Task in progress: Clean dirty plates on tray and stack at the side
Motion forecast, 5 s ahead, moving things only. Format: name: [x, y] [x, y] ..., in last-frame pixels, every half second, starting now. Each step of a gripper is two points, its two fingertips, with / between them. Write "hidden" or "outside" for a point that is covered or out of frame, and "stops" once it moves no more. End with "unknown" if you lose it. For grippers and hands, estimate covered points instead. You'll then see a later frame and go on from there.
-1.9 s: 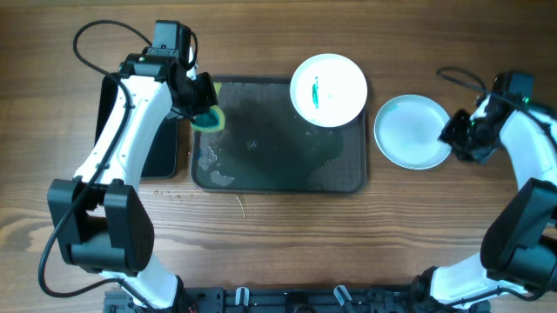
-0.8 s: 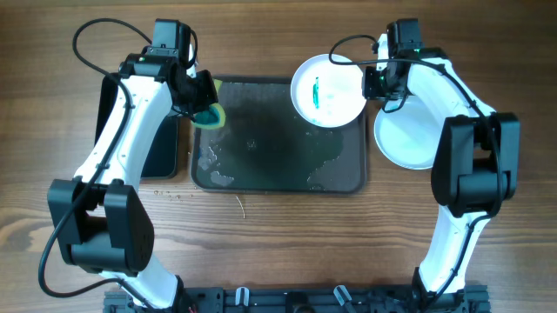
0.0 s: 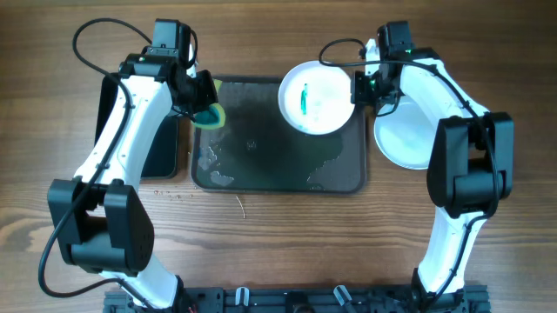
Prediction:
white plate with green smear: [317, 97] [276, 135] [272, 134] [270, 134] stops
green and yellow sponge: [208, 109] [208, 109] [222, 115] [244, 123] [263, 133] [260, 135] [252, 134] [268, 126] [247, 134] [244, 131] [242, 128]
robot's left gripper: [205, 101]/[205, 101] [205, 102]/[205, 101] [215, 104]/[215, 104] [246, 116]/[246, 116] [264, 130]/[264, 130] [246, 134]/[246, 134] [258, 131]/[258, 131] [262, 121]/[262, 121] [245, 134]/[246, 134] [277, 131]/[277, 131] [237, 125]/[237, 125]
robot's right gripper: [352, 101]/[352, 101] [315, 133]/[315, 133] [307, 138]/[308, 138] stops

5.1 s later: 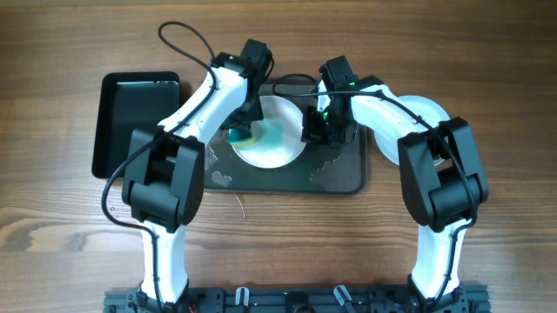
white plate with green smear: [268, 132] [283, 130] [303, 115] [324, 97] [327, 99] [318, 116] [362, 109] [412, 112] [416, 127] [407, 123] [407, 127]
green and yellow sponge: [241, 128] [211, 110] [208, 107] [212, 107] [214, 107] [215, 108] [215, 109] [215, 109] [211, 110] [188, 114] [155, 114]
robot's left gripper: [234, 123]/[234, 123] [199, 99]/[199, 99] [205, 98]/[206, 98] [208, 99]/[208, 99] [211, 99]/[211, 99] [211, 99]/[211, 99] [211, 100]/[211, 100] [211, 100]/[211, 100] [211, 100]/[211, 100] [181, 105]/[181, 105] [154, 104]/[154, 104]
robot's right gripper: [304, 140]/[304, 140] [317, 138]/[317, 138] [343, 114]/[343, 114] [362, 99]/[362, 99] [370, 88]/[370, 87] [358, 97]/[358, 97] [389, 109]/[390, 109] [469, 127]/[469, 127] [447, 142]/[454, 146] [422, 118]/[448, 130] [415, 112]/[445, 125]

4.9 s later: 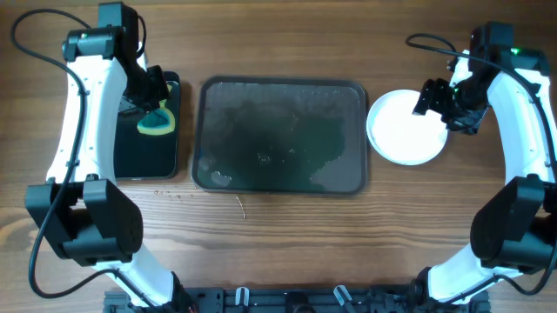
green and yellow sponge: [158, 114] [144, 117] [146, 131] stops
robot's left gripper: [154, 106]/[154, 106] [138, 99]/[138, 99] [132, 126]/[164, 124] [117, 92]/[164, 87] [124, 83]/[172, 79] stops
robot's right gripper: [415, 112]/[445, 125] [414, 112]/[445, 124] [414, 112]/[446, 124] [426, 98]/[471, 112] [440, 133]/[493, 146] [442, 136]/[496, 150] [444, 106]/[501, 114] [413, 136]/[466, 130] [387, 164]/[433, 154] stops

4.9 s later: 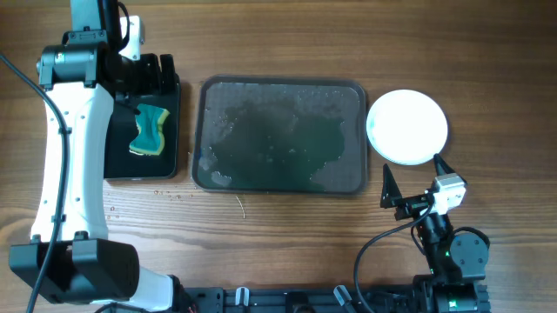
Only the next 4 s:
robot's left gripper: [124, 83]/[173, 79] [124, 83]/[173, 79] [118, 78]/[170, 75] [112, 102]/[171, 106] [147, 158]/[197, 165] [151, 158]/[199, 165] [156, 163]/[202, 169] stops

